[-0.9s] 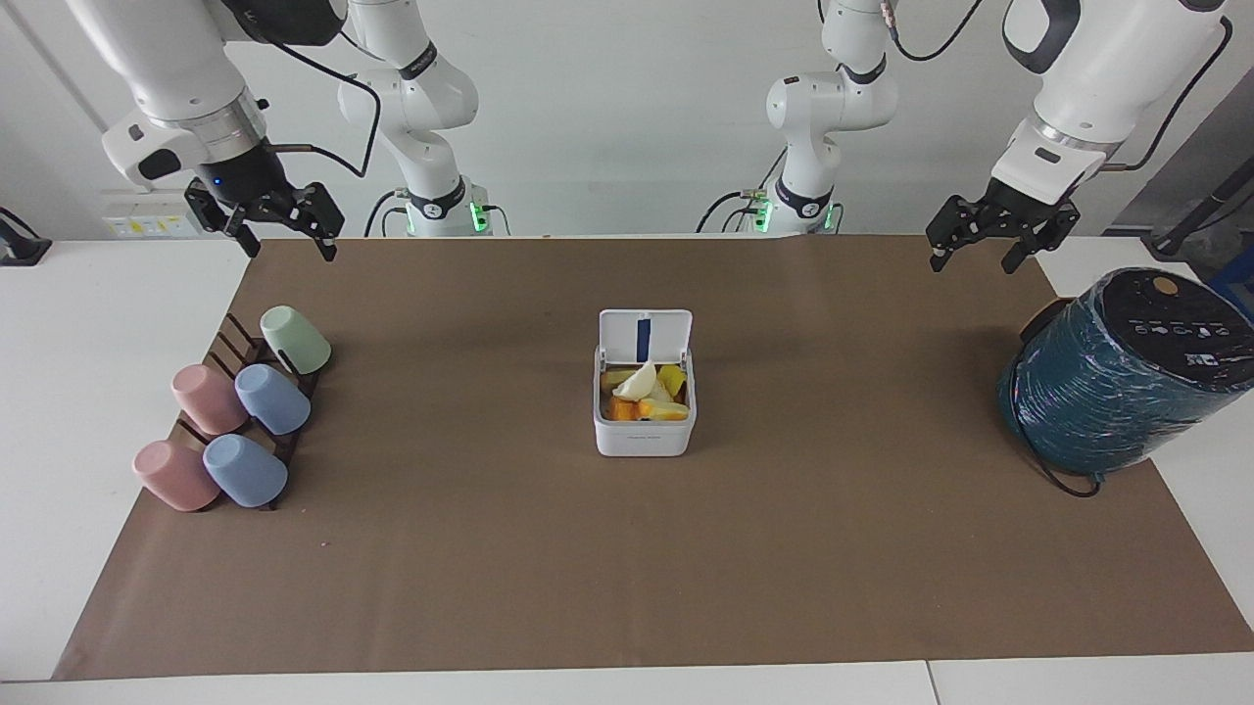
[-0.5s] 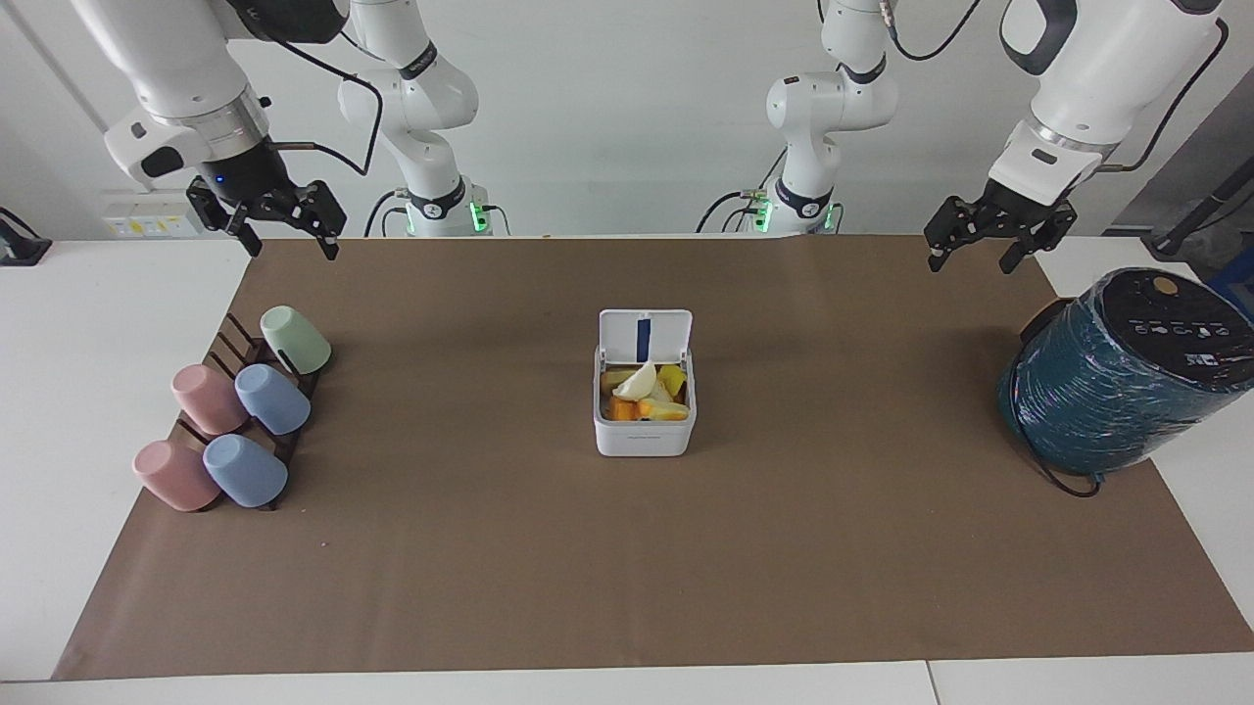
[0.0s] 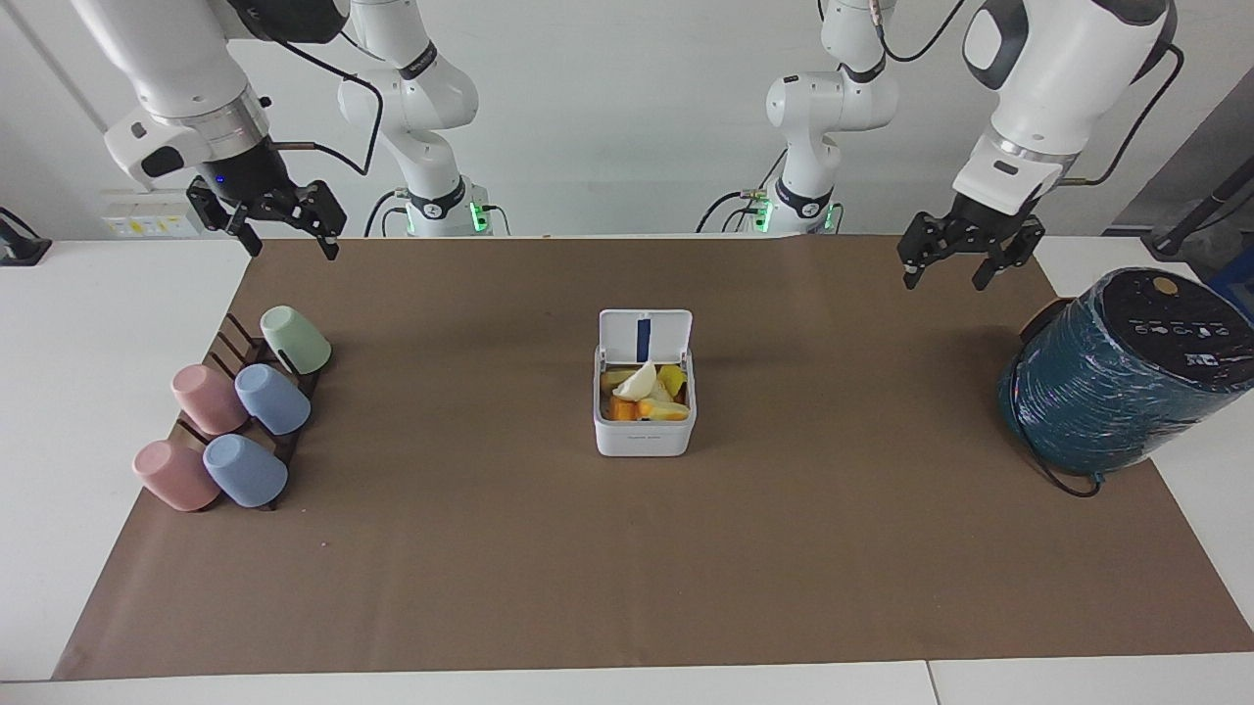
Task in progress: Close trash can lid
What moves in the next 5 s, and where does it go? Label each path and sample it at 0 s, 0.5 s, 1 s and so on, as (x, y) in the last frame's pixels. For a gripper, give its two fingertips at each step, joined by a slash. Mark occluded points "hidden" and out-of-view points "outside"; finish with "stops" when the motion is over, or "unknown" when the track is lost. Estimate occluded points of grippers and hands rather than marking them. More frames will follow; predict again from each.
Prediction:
white trash can lid: (645, 335) (645, 335) (645, 335) (645, 335) (645, 335) (645, 350) (645, 371) (645, 382) stops
robot's left gripper: (913, 284)/(977, 284) (834, 298)/(856, 300) (767, 286)/(768, 286) (699, 276)/(700, 276) (661, 309)/(662, 309) (648, 344)/(648, 344) (645, 377)/(645, 377) (634, 403)/(635, 403) (635, 403)/(636, 403) (673, 375)/(674, 375) (738, 351)/(750, 351)

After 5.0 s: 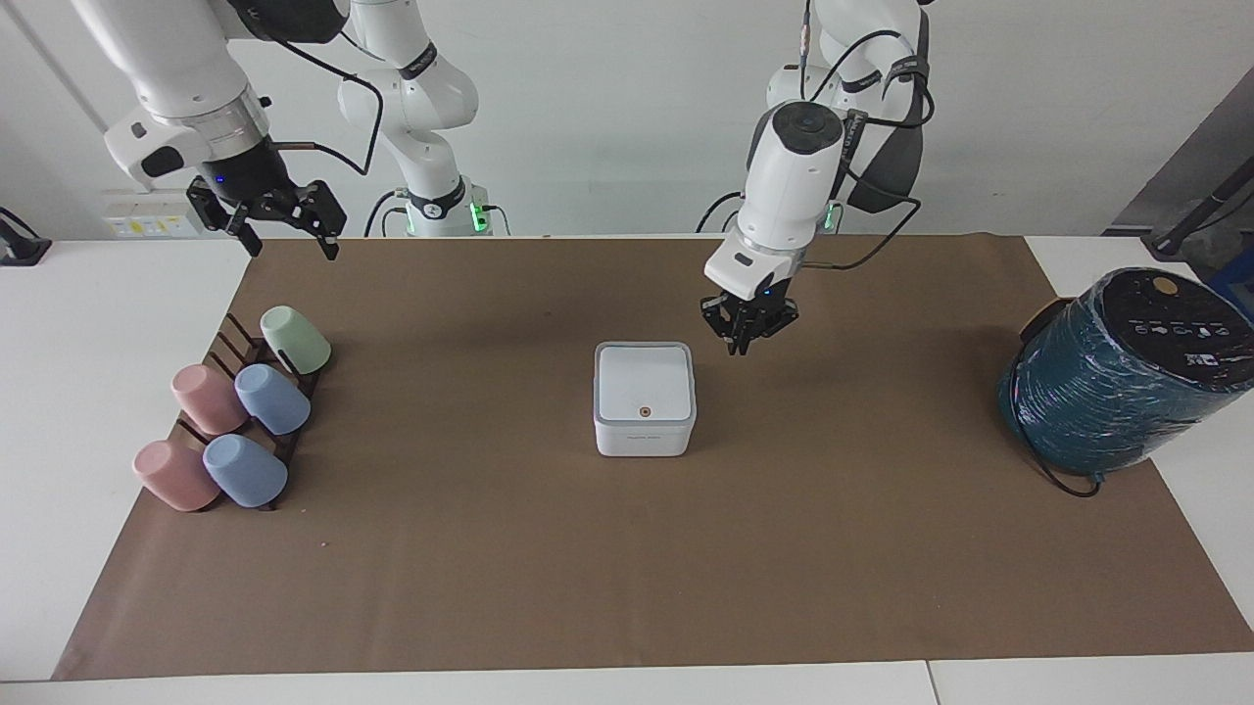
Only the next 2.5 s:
robot's left gripper: (733, 352)/(741, 352) (817, 334)/(875, 339) (903, 308)/(967, 310) (969, 284)/(1035, 282) (977, 278)/(1045, 276) (966, 276)/(1033, 275)

